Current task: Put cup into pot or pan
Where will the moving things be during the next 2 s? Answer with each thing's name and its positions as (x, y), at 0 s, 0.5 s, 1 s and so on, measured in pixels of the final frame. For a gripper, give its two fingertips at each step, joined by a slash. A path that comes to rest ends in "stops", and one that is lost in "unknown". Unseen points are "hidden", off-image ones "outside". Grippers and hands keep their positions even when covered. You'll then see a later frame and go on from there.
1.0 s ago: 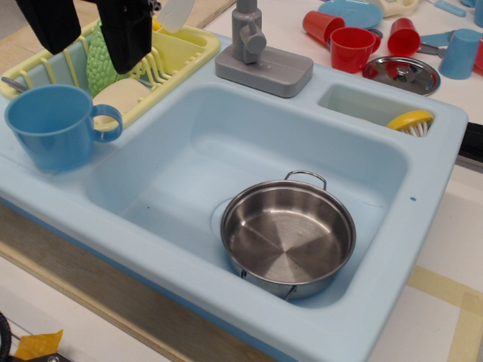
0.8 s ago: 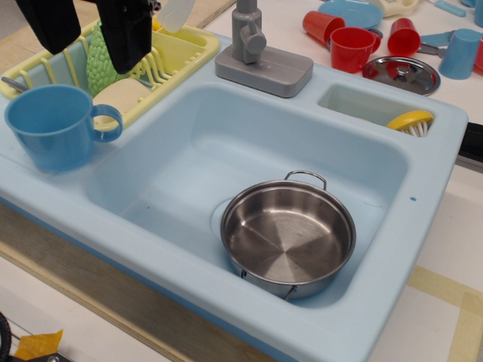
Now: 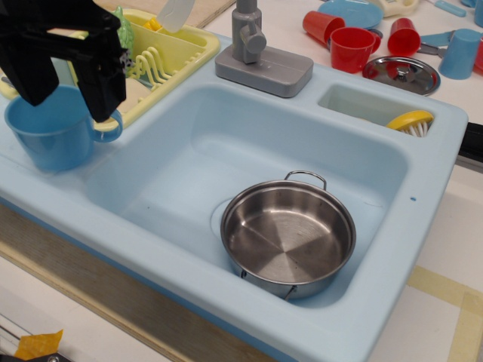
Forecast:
blue plastic cup: (57, 127) (55, 125) (53, 118) (115, 115) (230, 147)
black robot gripper: (41, 101)/(103, 118) (52, 131)/(100, 149) (65, 134)/(84, 146) (131, 132)/(149, 145) (246, 164)/(265, 177)

